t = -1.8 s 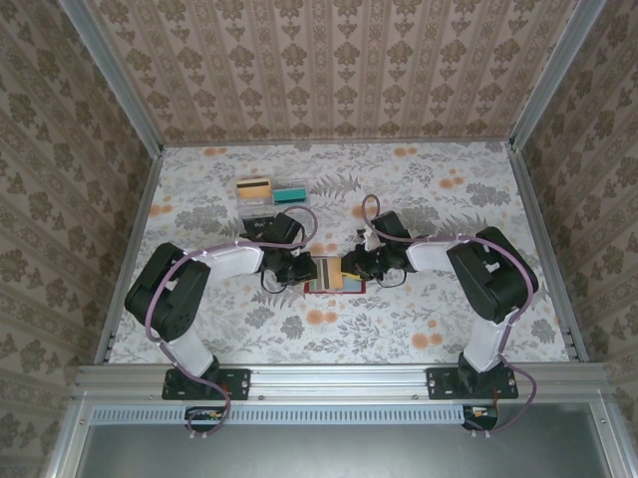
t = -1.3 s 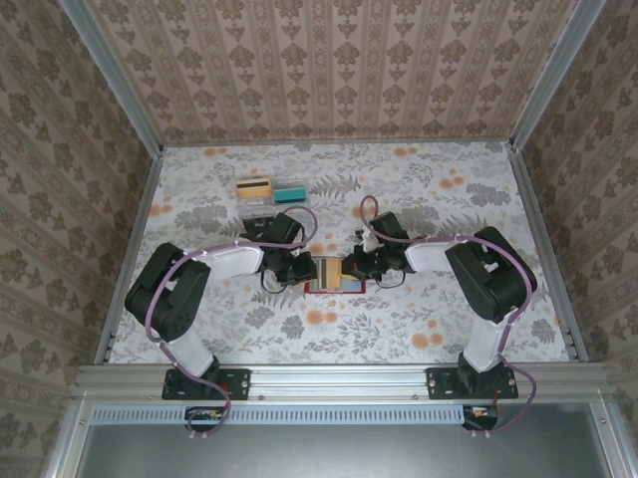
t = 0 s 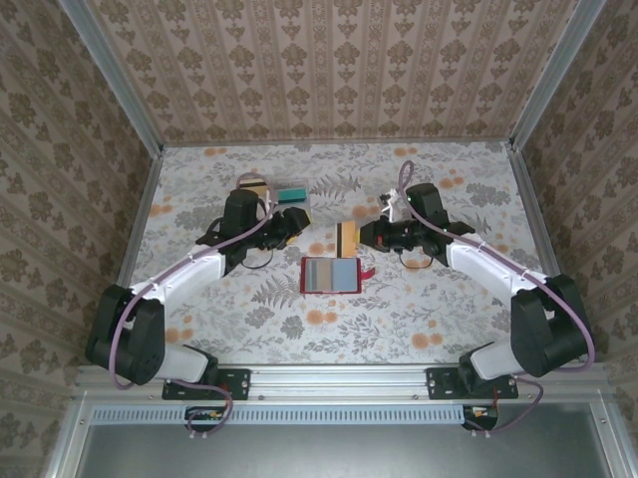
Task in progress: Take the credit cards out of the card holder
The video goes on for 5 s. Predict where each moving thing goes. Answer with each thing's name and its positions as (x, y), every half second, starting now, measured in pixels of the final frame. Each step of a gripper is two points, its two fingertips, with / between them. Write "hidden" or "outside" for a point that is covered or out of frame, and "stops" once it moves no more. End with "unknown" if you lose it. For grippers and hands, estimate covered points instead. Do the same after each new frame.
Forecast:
orange credit card: (346, 239) (337, 227) (331, 220) (330, 220) (329, 219) (309, 214) (289, 208) hidden hidden hidden hidden
robot's left gripper: (300, 231)/(311, 221) (309, 214)/(314, 207) (321, 221)/(325, 215) (314, 220)/(319, 213) (321, 219)/(323, 217) (310, 218)/(310, 218) (274, 205)/(274, 205) (256, 196)/(256, 196) (250, 189)/(250, 189) stops
robot's right gripper: (355, 239)/(355, 239) (345, 222)/(345, 222) (339, 218)/(340, 218) (339, 218)/(339, 218) (337, 221)/(337, 221) (335, 217)/(350, 229) (340, 219)/(357, 229) (343, 215)/(360, 226) (345, 210)/(362, 221) stops

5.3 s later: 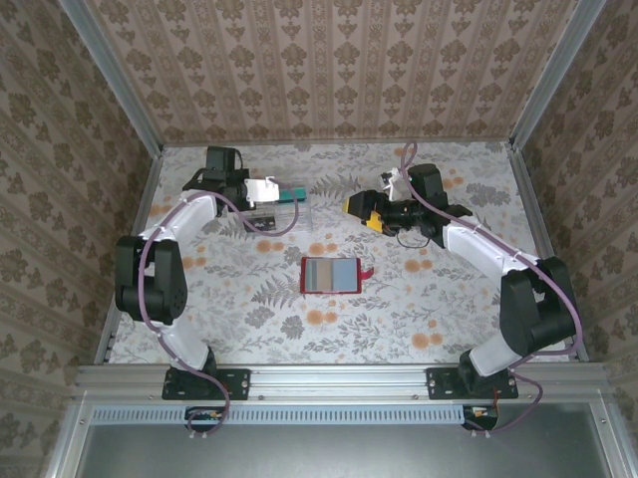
robot's left gripper: (255, 190)/(255, 190) (256, 191)/(256, 194) (251, 183)/(252, 189) (248, 171)/(252, 182) (221, 140)/(249, 169) (205, 188)/(240, 191) (263, 251)/(277, 246) (301, 265)/(310, 261) (306, 270)/(315, 266) (311, 272)/(320, 269) (319, 269)/(334, 263)
robot's right gripper: (344, 209)/(362, 221) (344, 209)/(362, 221) (344, 208)/(362, 221) (343, 208)/(360, 221) (339, 218)/(358, 229) (327, 239)/(352, 244) (351, 268)/(358, 268) (357, 279)/(359, 279) stops

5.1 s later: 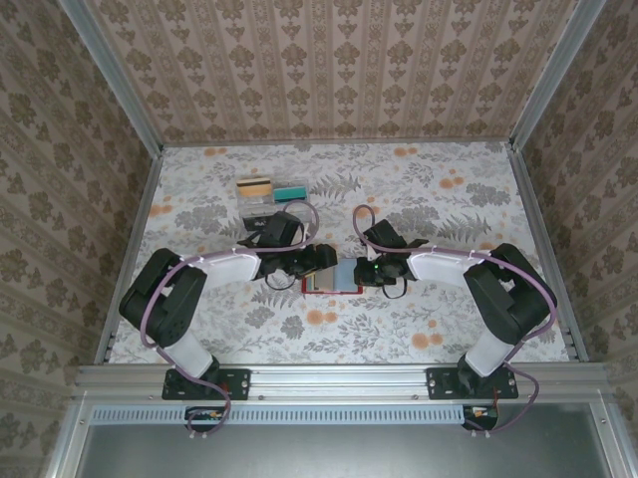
orange credit card: (323, 275) (323, 275) (323, 275) (323, 275) (323, 275) (323, 275) (325, 275) (330, 274) (335, 273) (347, 269) (346, 257)
robot's left gripper: (320, 269)/(336, 262) (339, 266)/(354, 261) (326, 259)/(336, 256) (310, 267)/(310, 267) (311, 273)/(311, 273) (311, 273)/(311, 273) (311, 274)/(311, 274) (311, 274)/(311, 274) (311, 274)/(311, 274) (310, 274)/(310, 274) (307, 246)/(319, 239)
robot's right gripper: (357, 280)/(359, 280) (362, 273)/(365, 274) (361, 266)/(365, 267) (336, 267)/(339, 268) (333, 272)/(336, 273) (330, 274)/(333, 275) (334, 273)/(334, 273) (332, 270)/(339, 272) (335, 272)/(335, 272) (353, 265)/(354, 266) (353, 253)/(353, 253)

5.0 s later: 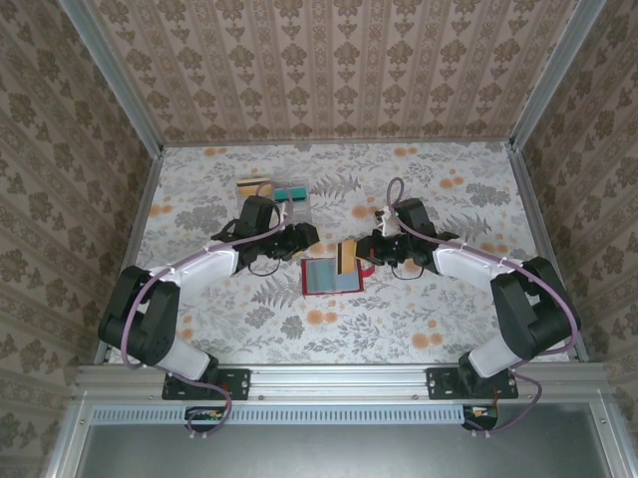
orange credit card: (346, 257) (333, 234) (331, 233) (327, 231) (323, 228) (318, 225) (282, 203) hidden hidden hidden hidden
robot's left gripper: (307, 247)/(319, 239) (318, 232)/(324, 226) (320, 232)/(325, 227) (320, 234)/(324, 230) (323, 230)/(323, 230) (315, 228)/(315, 228) (276, 208)/(277, 208) (252, 204)/(252, 204) (250, 188)/(250, 189) (257, 185)/(257, 185) (255, 189)/(255, 189)
robot's right gripper: (353, 253)/(353, 253) (341, 231)/(341, 231) (340, 230)/(340, 230) (339, 229)/(339, 229) (340, 229)/(341, 230) (335, 228)/(354, 241) (343, 224)/(364, 233) (346, 223)/(367, 233) (346, 218)/(367, 228) (348, 213)/(369, 223) (348, 212)/(369, 223)

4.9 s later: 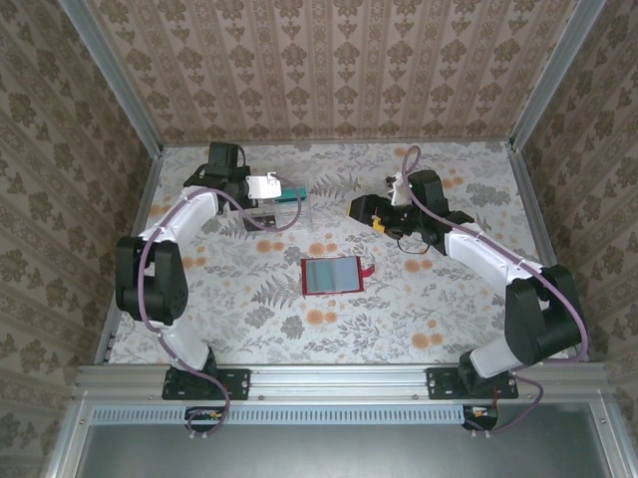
robot's left gripper: (256, 189)/(256, 189) (254, 190)/(254, 190) (253, 188)/(254, 193) (249, 176)/(251, 185) (248, 173)/(251, 184) (230, 140)/(252, 171) (203, 154)/(242, 165) (231, 210)/(258, 207) (277, 255)/(289, 250) (299, 273)/(310, 269) (306, 276)/(317, 272)
robot's right gripper: (348, 212)/(369, 223) (349, 212)/(369, 223) (349, 212)/(369, 223) (348, 212)/(369, 223) (348, 212)/(368, 224) (348, 219)/(370, 229) (340, 237)/(367, 242) (343, 252)/(365, 252) (351, 267)/(359, 267) (354, 278)/(360, 278) (354, 279)/(360, 278)

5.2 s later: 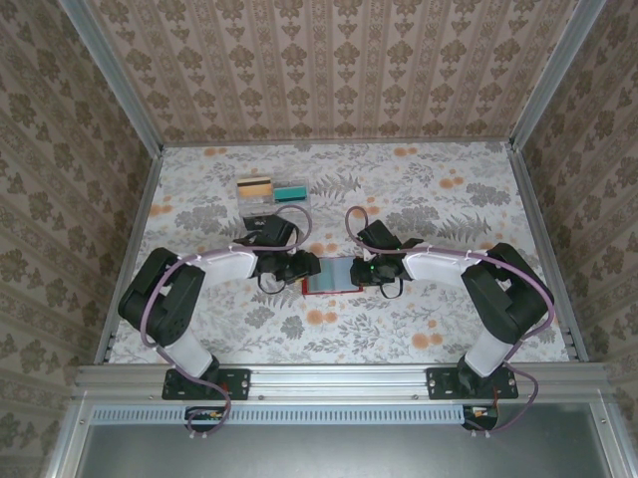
robot's left gripper: (307, 275)/(318, 271) (313, 274)/(329, 269) (313, 272)/(339, 264) (301, 265)/(318, 260) (309, 276)/(309, 276) stops
robot's right gripper: (354, 279)/(360, 279) (354, 279)/(360, 278) (352, 279)/(360, 278) (355, 263)/(366, 263) (336, 267)/(341, 267) (332, 271)/(337, 272) (334, 273)/(335, 273) (341, 273)/(341, 273) (335, 270)/(341, 272) (333, 272)/(338, 273) (343, 273)/(343, 273)

